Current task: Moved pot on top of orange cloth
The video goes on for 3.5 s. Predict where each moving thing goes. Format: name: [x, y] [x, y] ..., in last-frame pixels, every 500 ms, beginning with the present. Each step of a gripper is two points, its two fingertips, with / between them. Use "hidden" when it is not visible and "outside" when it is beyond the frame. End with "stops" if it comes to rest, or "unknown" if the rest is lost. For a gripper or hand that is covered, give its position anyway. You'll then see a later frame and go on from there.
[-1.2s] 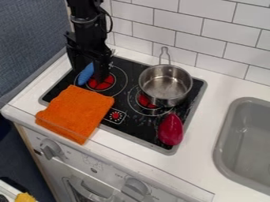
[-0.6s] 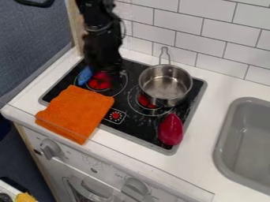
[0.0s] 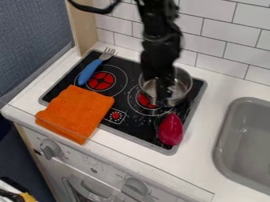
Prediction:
silver metal pot: [165, 85] [165, 85] [162, 84] [163, 82] [127, 86] [85, 93] [70, 101] [67, 104]
black robot gripper: [149, 83]/[162, 102] [164, 91]/[178, 110] [167, 98]/[173, 108] [172, 95]/[175, 102] [144, 98]/[148, 104] [107, 104]/[113, 110] [92, 110]/[98, 115] [84, 111]/[98, 119]

